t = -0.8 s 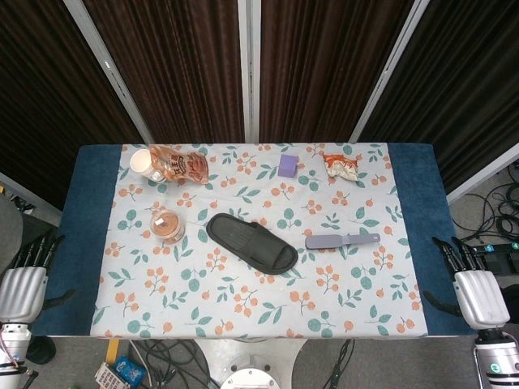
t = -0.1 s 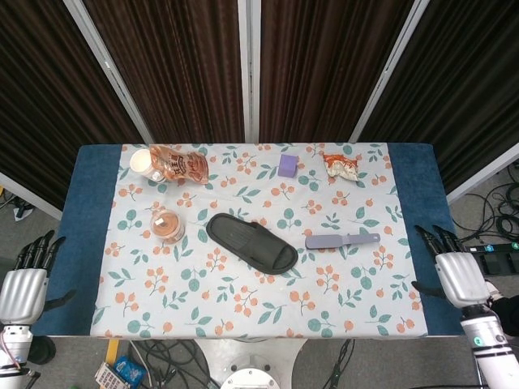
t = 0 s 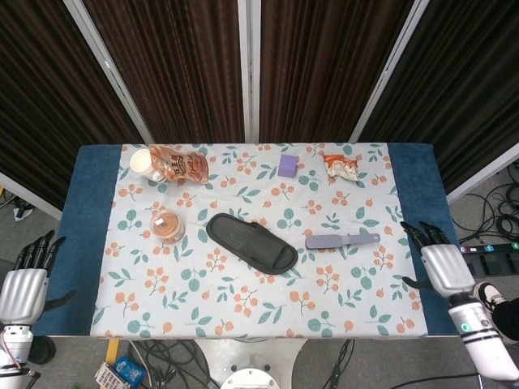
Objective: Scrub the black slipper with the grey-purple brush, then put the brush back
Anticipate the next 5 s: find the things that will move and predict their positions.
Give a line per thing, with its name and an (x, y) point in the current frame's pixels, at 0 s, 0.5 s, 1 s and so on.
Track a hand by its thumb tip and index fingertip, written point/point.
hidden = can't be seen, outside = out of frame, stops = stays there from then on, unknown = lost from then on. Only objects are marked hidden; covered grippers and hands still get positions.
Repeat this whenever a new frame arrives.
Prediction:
grey-purple brush: (341, 241) (341, 241) (341, 241) (340, 241) (339, 241) (337, 235) (338, 224) (336, 221) (332, 224) (318, 233) (299, 241)
left robot hand: (76, 291)/(65, 237) (76, 290)/(65, 237) (75, 290)/(64, 237) (72, 292)/(61, 238) (73, 291)/(60, 237) (77, 285)/(66, 231) (139, 263)/(151, 212) (196, 252)/(225, 210) (214, 249)/(245, 214) (215, 247)/(242, 216) (216, 246)/(241, 218)
right robot hand: (402, 278)/(401, 222) (378, 266)/(374, 227) (358, 257)/(352, 232) (351, 258)/(348, 234) (348, 253)/(347, 235) (348, 249)/(343, 232) (349, 237)/(344, 220) (347, 234)/(342, 216) (343, 236)/(337, 218) (330, 243)/(324, 227) (312, 249)/(305, 235)

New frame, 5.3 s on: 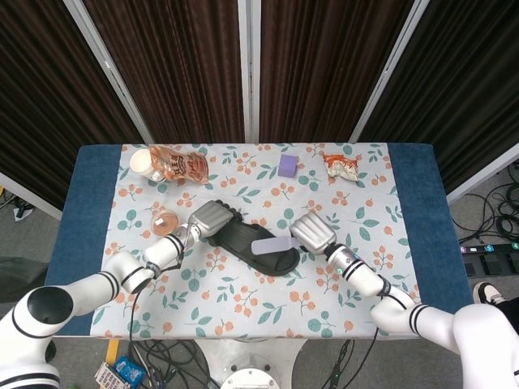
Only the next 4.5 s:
grey-purple brush: (287, 243) (289, 252) (288, 247) (287, 250) (287, 254) (318, 243) (331, 234) (327, 239) stops
left robot hand: (217, 246)/(242, 218) (216, 245)/(240, 217) (215, 245)/(239, 217) (215, 245)/(239, 217) (214, 245)/(238, 216) (211, 239)/(243, 206) (196, 232)/(225, 191) (174, 226)/(187, 177) (105, 241)/(103, 188) (66, 280)/(53, 229)
right robot hand: (302, 250)/(292, 236) (303, 256)/(293, 244) (302, 252)/(292, 239) (301, 255)/(290, 242) (301, 258)/(290, 246) (331, 252)/(323, 237) (345, 248)/(334, 220) (342, 255)/(323, 210) (393, 244)/(386, 199) (438, 282)/(444, 234)

